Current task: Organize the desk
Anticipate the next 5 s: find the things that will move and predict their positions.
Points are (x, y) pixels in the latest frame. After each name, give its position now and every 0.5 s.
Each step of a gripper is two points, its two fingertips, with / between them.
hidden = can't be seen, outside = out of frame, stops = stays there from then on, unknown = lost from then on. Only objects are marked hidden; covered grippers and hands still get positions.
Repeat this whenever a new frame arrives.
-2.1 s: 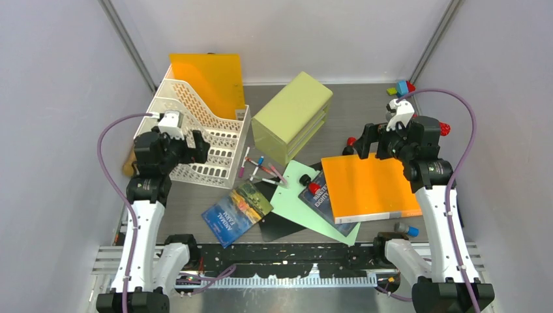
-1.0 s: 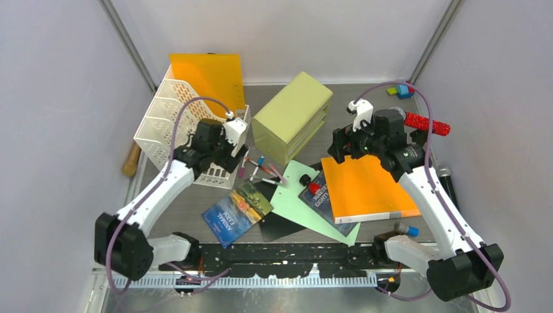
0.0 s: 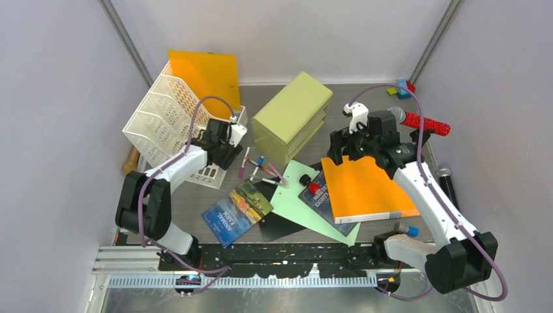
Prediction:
green drawer cabinet: (292, 118) (292, 118) (292, 118) (294, 115) (306, 103) (312, 98) (312, 98) (312, 98) (312, 98) (311, 98) (307, 105)
robot's left gripper: (214, 153)/(226, 162) (202, 151)/(221, 164) (199, 141)/(223, 154) (195, 147)/(219, 161) (195, 149)/(218, 163) (195, 149)/(219, 163) (198, 149)/(221, 163) stops
robot's right gripper: (328, 154)/(350, 144) (303, 139)/(324, 125) (271, 139)/(286, 118) (263, 126)/(276, 107) (273, 102)/(291, 86) (292, 96)/(314, 81) (330, 67)/(356, 64) (335, 62)/(358, 67) (334, 65)/(354, 74) (331, 72)/(348, 81) (327, 88)/(345, 96)

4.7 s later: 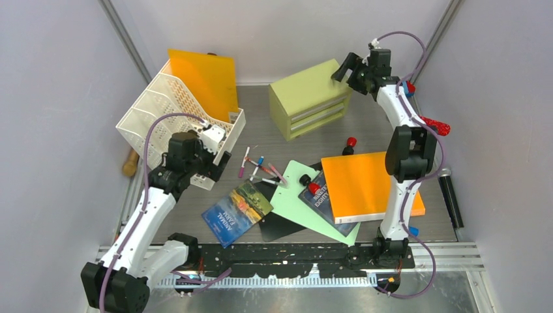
green drawer cabinet: (310, 100) (304, 110) stops
orange folder with white spine label: (372, 187) (372, 187) (372, 187) (372, 187) (372, 187) (372, 187) (371, 185) (370, 180) (368, 173) (369, 166) (360, 151)
red and black stamp: (350, 146) (350, 146) (350, 146) (350, 146) (350, 146) (350, 146) (349, 145) (343, 142) stops
robot's left gripper: (200, 151)/(223, 166) (200, 153)/(223, 168) (199, 153)/(222, 168) (207, 156)/(227, 173) (223, 161)/(240, 178) (224, 161)/(242, 177) (223, 162)/(241, 178) (223, 162)/(241, 177) (224, 161)/(241, 177) (224, 158)/(242, 174) (226, 149)/(243, 166)
robot's right gripper: (330, 78)/(348, 87) (324, 98)/(343, 105) (326, 88)/(350, 87) (338, 169)/(356, 148) (367, 222)/(376, 197) (372, 221)/(376, 196) (371, 229)/(371, 205) (367, 214)/(369, 194) (369, 206)/(370, 196) (371, 186)/(373, 180) (371, 165)/(375, 158)

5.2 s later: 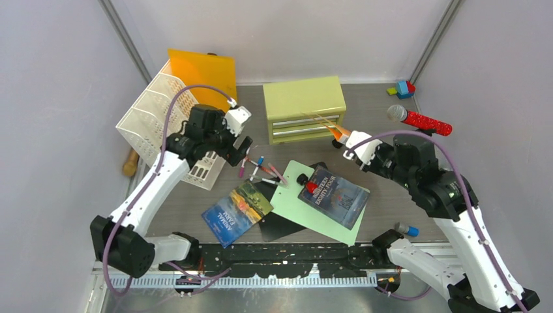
orange folder with white spine label: (351, 141) (321, 139) (307, 151) (295, 160) (290, 153) (280, 113) (264, 86) (258, 82) (264, 98) (269, 116) (273, 124)
red and black stamp: (340, 139) hidden hidden hidden (362, 153) (369, 155) (377, 158) (386, 160) stops
robot's left gripper: (228, 137)/(246, 155) (241, 114)/(257, 141) (269, 111)/(276, 145) (285, 132)/(286, 155) (285, 143)/(285, 143) (267, 110)/(268, 111) (240, 83)/(241, 84) (255, 90)/(255, 90) (270, 107)/(271, 107) (281, 127)/(281, 127) (285, 140)/(285, 140)
robot's right gripper: (369, 155)/(373, 147) (342, 151)/(345, 143) (320, 160)/(322, 152) (313, 163)/(315, 155) (312, 154)/(314, 146) (308, 135)/(323, 115) (328, 95)/(349, 92) (323, 82)/(340, 88) (323, 82)/(335, 95) (320, 96)/(330, 111) (306, 109)/(317, 124)

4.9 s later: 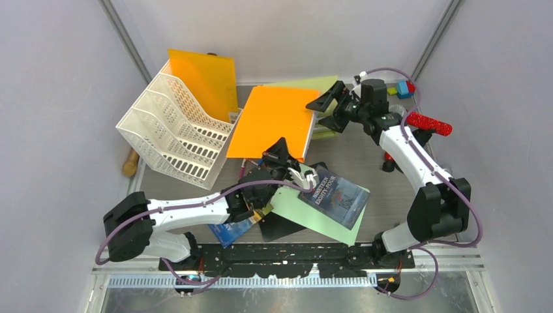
orange folder with white spine label: (273, 123) (275, 130) (277, 132) (280, 131) (289, 124) (282, 96) (277, 82) (288, 67) (287, 72) (292, 83) (298, 85)
robot's left gripper: (285, 138)/(285, 139) (287, 151)/(287, 151) (288, 153)/(288, 153) (290, 153)/(290, 153) (284, 142)/(289, 156) (250, 126)/(264, 143) (212, 112)/(237, 131) (205, 126)/(229, 143) (195, 129)/(218, 142) (208, 140)/(226, 151) (221, 152)/(226, 156)
robot's right gripper: (307, 107)/(319, 122) (302, 112)/(308, 122) (300, 118)/(306, 127) (301, 119)/(303, 122) (301, 108)/(304, 111) (301, 88)/(305, 88) (298, 84)/(302, 83) (304, 68)/(307, 66) (301, 76)/(304, 74) (304, 87)/(307, 85) (310, 90)/(314, 88)

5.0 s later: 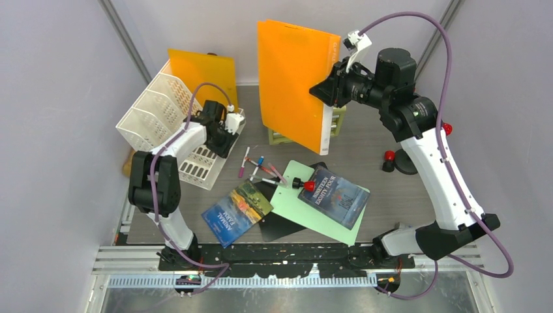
yellow-orange clipboard: (204, 85) (210, 86) (217, 91) stops
orange folder with white spine label: (298, 86) (297, 90) (295, 91) (292, 88) (281, 88) (265, 91) (252, 91) (244, 89) (231, 87) (218, 87) (209, 86)
robot's left gripper: (221, 153)/(227, 156) (219, 163)/(221, 164) (218, 169)/(219, 170) (213, 167)/(220, 172) (205, 155)/(222, 168) (196, 131)/(221, 143) (187, 122)/(215, 132) (182, 116)/(211, 126) (179, 111)/(208, 121) (160, 107)/(193, 111) (153, 101)/(187, 103)
robot's right gripper: (310, 90)/(314, 88) (310, 93)/(313, 91) (309, 95)/(313, 93) (305, 92)/(309, 90) (296, 92)/(300, 90) (282, 92)/(284, 90) (268, 96)/(270, 93) (259, 92)/(262, 89) (247, 89)/(250, 86) (234, 88)/(237, 86) (215, 97)/(218, 94)

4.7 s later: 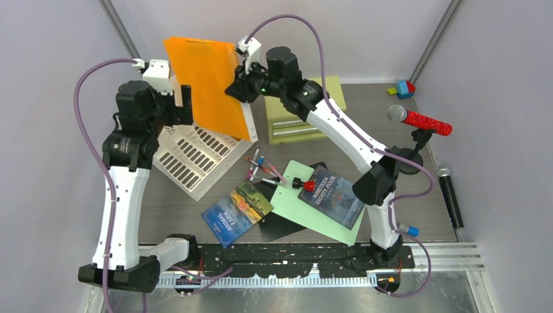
white plastic file rack: (185, 134) (185, 134) (184, 133) (183, 131) (182, 129) (181, 126) stops
yellow-orange clipboard: (219, 93) (219, 93) (218, 92) (214, 89) (210, 86) (207, 84) (207, 83) stops
orange folder with white spine label: (213, 88) (205, 84) (199, 83) (197, 86) (194, 88) (191, 88) (189, 87) (187, 86) (185, 83) (184, 83) (187, 91)
robot's left gripper: (156, 103)/(189, 105) (151, 101)/(186, 103) (153, 101)/(187, 103) (157, 102)/(191, 104) (156, 101)/(190, 104) (158, 102)/(191, 105) (159, 103)/(192, 107) (154, 93)/(188, 96) (150, 88)/(185, 91) (151, 90)/(186, 93) (152, 92)/(187, 96)
robot's right gripper: (225, 92)/(227, 89) (211, 93)/(214, 91) (207, 86)/(210, 83) (200, 89)/(203, 86) (202, 98)/(205, 96) (203, 96)/(206, 94) (203, 95)/(206, 93) (197, 96)/(200, 94) (192, 96)/(195, 94) (193, 92)/(197, 90) (200, 108)/(203, 106)

